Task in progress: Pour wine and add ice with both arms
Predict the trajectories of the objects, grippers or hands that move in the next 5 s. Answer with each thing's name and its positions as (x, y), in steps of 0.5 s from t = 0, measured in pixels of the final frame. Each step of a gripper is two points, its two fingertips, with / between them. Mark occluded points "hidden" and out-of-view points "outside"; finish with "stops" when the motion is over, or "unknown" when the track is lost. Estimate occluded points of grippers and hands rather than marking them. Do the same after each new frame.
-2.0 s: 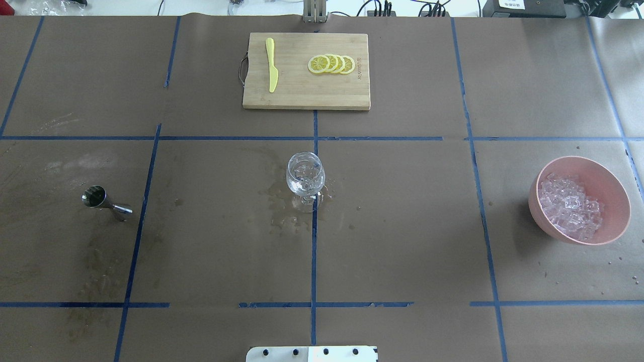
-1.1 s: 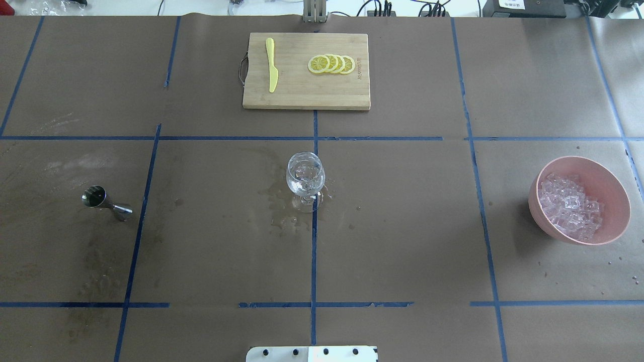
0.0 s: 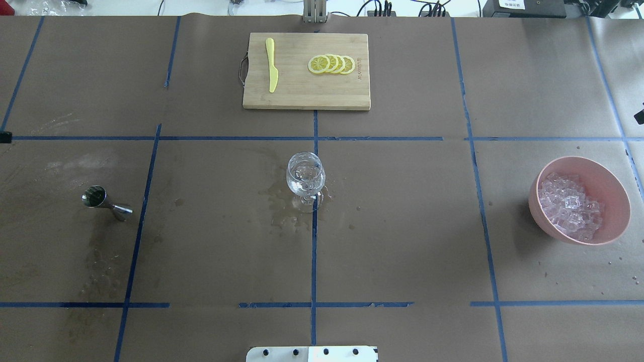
steel jigger: (106, 203) (106, 203) (106, 203) (106, 203) (106, 203) (106, 203) (106, 203) (106, 203) (106, 203) (107, 201) (112, 185)
robot's left gripper: (11, 162)/(43, 172) (57, 202)/(89, 208) (76, 228)/(110, 232) (81, 230)/(118, 231) (79, 218)/(117, 219) (92, 214)/(129, 215) (95, 209)/(129, 211) (100, 205)/(134, 207) (100, 201)/(131, 203) (114, 198)/(124, 199) (119, 183)/(128, 184)

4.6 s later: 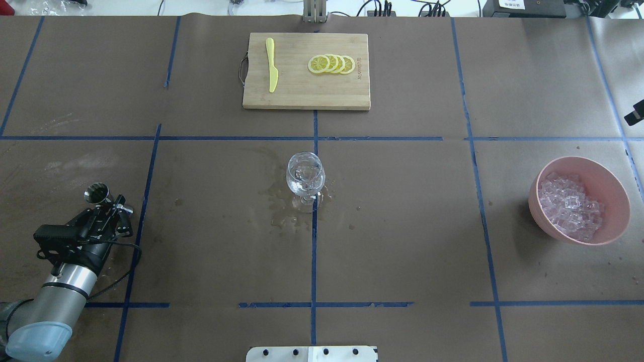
steel jigger: (108, 200) (118, 180) (144, 168) (157, 164) (176, 158) (195, 151) (217, 149) (246, 156) (267, 160) (274, 163) (276, 163)
robot's left gripper: (115, 197)/(124, 197) (126, 177)/(135, 178) (150, 170)/(159, 171) (163, 165)/(172, 166) (171, 154)/(181, 156) (194, 145)/(205, 148) (217, 151)/(227, 156) (246, 155)/(255, 162) (260, 157)/(268, 164) (265, 159)/(272, 166) (269, 161)/(274, 169)

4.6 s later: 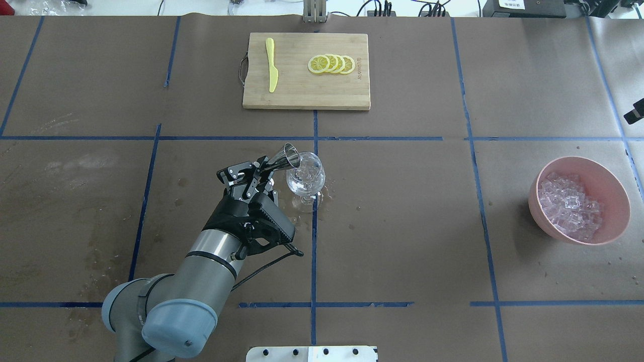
steel jigger: (276, 164) (277, 163) (278, 162) (276, 162) (274, 162) (271, 156) (267, 148) (209, 152) (152, 157) (106, 162) (92, 169)
robot's left gripper: (267, 160)/(273, 168) (269, 161)/(274, 169) (270, 155)/(274, 164) (269, 151)/(271, 160) (268, 154)/(269, 162) (268, 153)/(269, 162) (259, 145)/(264, 154) (204, 156)/(213, 162) (145, 154)/(155, 157) (113, 162)/(122, 165) (96, 170)/(105, 172)

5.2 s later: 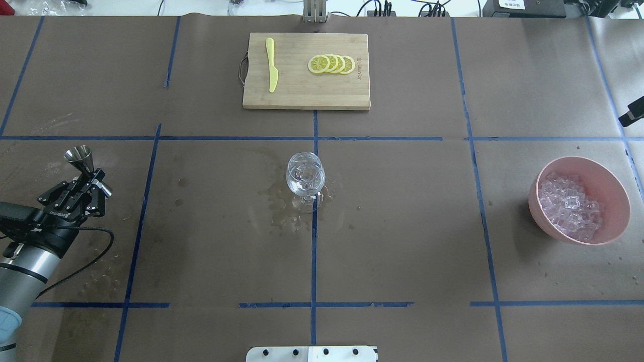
steel jigger: (88, 171) (54, 175) (52, 176) (52, 177) (54, 179) (61, 183) (67, 187) (71, 190) (73, 192) stops
robot's left gripper: (86, 172)/(95, 173) (59, 174)/(68, 176) (55, 174)/(68, 176) (56, 175)/(67, 176) (58, 178)/(68, 180) (64, 184)/(73, 185) (72, 188)/(80, 189) (78, 191)/(86, 192) (77, 192)/(88, 194) (71, 195)/(94, 200) (62, 212)/(89, 222)

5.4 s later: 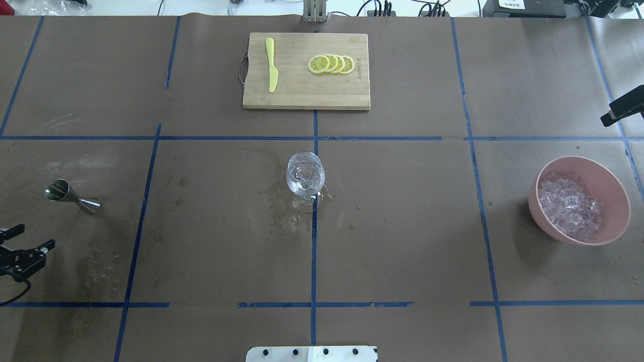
clear ice cube: (558, 201) (558, 201) (558, 201) (558, 201) (558, 193) (556, 176) (532, 159) (437, 164) (332, 189) (298, 181) (303, 181)
robot's left gripper: (27, 228)/(55, 243) outside outside outside outside outside outside outside outside outside outside
robot's right gripper: (603, 125)/(639, 119) (588, 148)/(626, 144) (568, 178)/(604, 176) (557, 196)/(592, 193) (556, 202)/(579, 200) (557, 197)/(566, 196) (531, 149)/(540, 151) (425, 155)/(435, 159) (326, 185)/(337, 189) (292, 178)/(303, 183) (293, 166)/(304, 171)

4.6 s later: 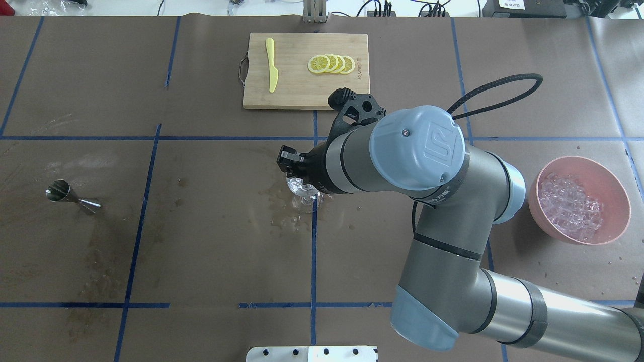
robot's right gripper: (291, 174)/(303, 179) (294, 165)/(305, 169) (290, 150)/(329, 167) (374, 125)/(414, 138) (511, 97)/(550, 96) (613, 108)/outside outside outside outside outside outside

